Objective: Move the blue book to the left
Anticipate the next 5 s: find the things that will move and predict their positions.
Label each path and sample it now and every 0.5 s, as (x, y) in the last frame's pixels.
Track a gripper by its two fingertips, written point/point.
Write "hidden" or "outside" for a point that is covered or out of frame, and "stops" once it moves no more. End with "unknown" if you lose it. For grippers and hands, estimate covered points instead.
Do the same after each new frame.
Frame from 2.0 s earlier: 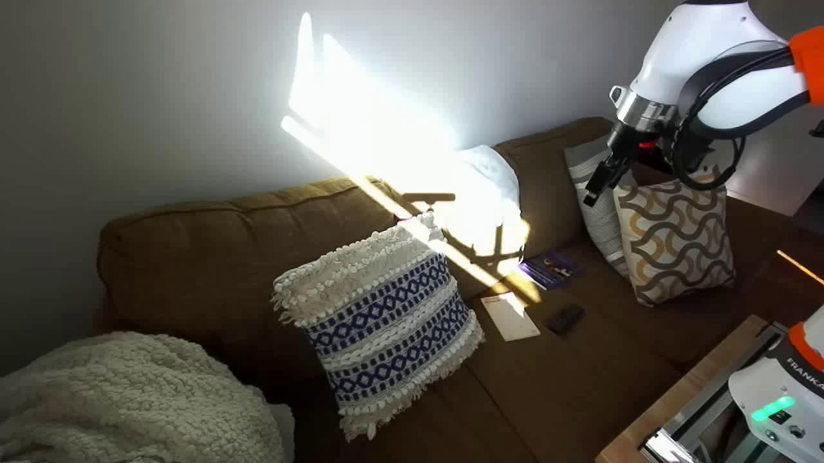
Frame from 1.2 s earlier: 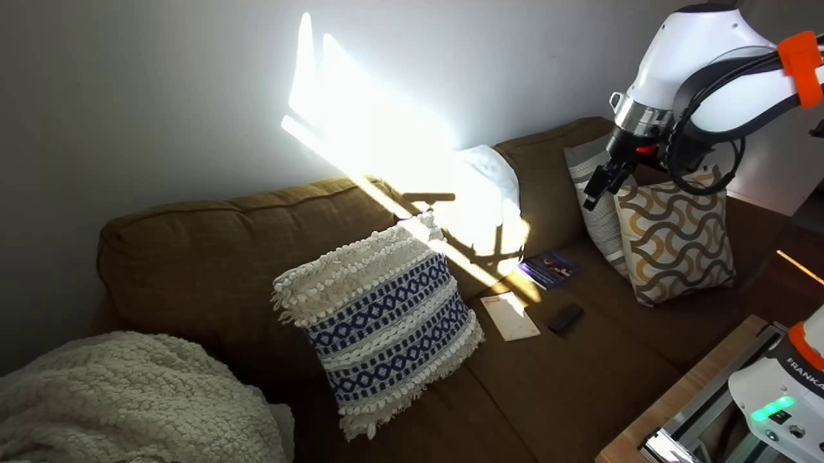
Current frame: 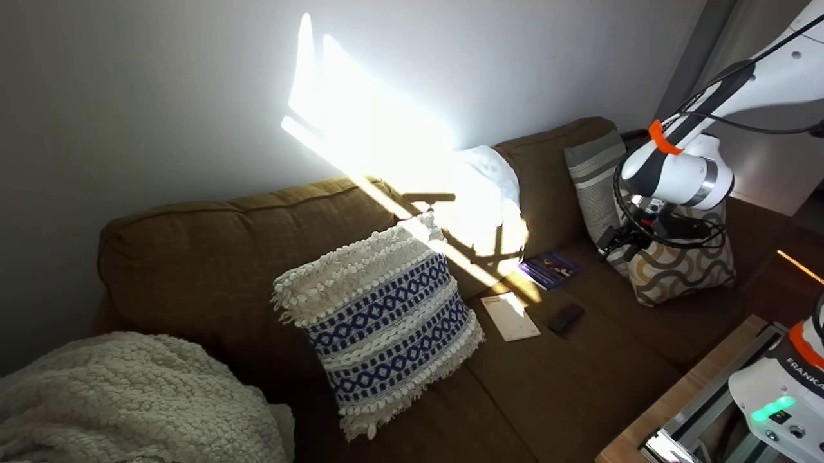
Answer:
gripper: (622, 259)/(599, 261) (621, 266)/(597, 264) (631, 277)/(604, 274) (623, 284)/(597, 277) (606, 290)/(582, 280) (601, 291)/(578, 281) (598, 290)/(575, 279) (585, 290)/(564, 278) (571, 290)/(552, 276) (566, 287)/(549, 273) (558, 282)/(543, 265)

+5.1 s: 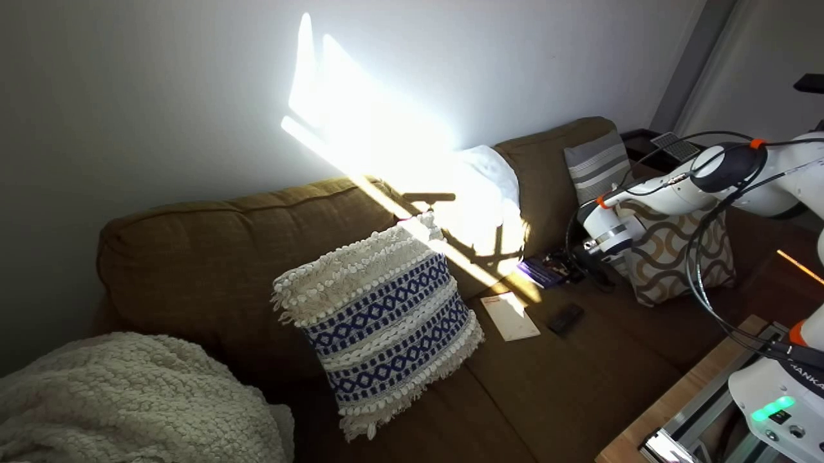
blue book: (548, 270) (548, 270) (548, 270) (546, 269) (548, 268) (550, 268) (552, 268) (550, 269) (543, 269) (530, 275) (522, 291)
gripper: (558, 282)/(543, 265) (559, 284)/(545, 269) (557, 284)/(551, 278) (556, 281)/(554, 278) (558, 277)/(556, 275) (568, 273)/(566, 271) (568, 269)/(566, 267) (568, 270)/(566, 268) (563, 266)/(562, 264) (552, 270)/(552, 268) (545, 290)/(545, 288)

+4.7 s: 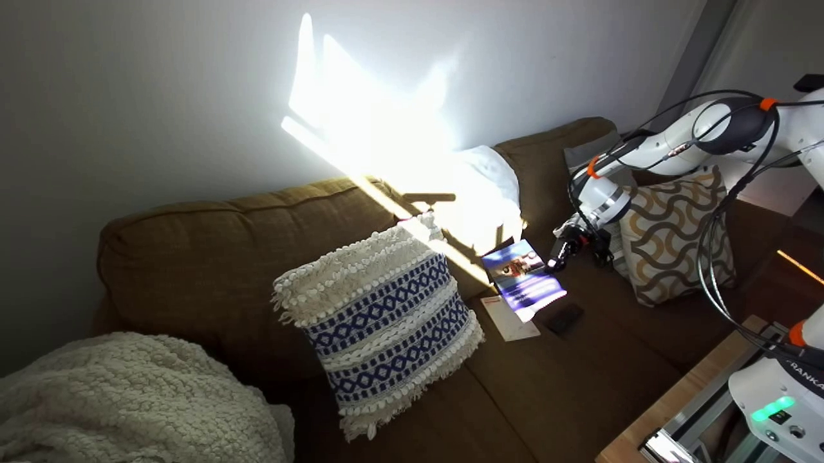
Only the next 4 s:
blue book: (524, 279) (520, 302) (516, 307) (512, 308) stops
gripper: (547, 276)/(547, 274) (545, 302)/(544, 301) (538, 309)/(537, 307) (533, 309)/(532, 308) (530, 314)/(529, 313) (528, 314)/(527, 313) (533, 304)/(524, 297) (553, 280)/(540, 269) (572, 261)/(558, 250)

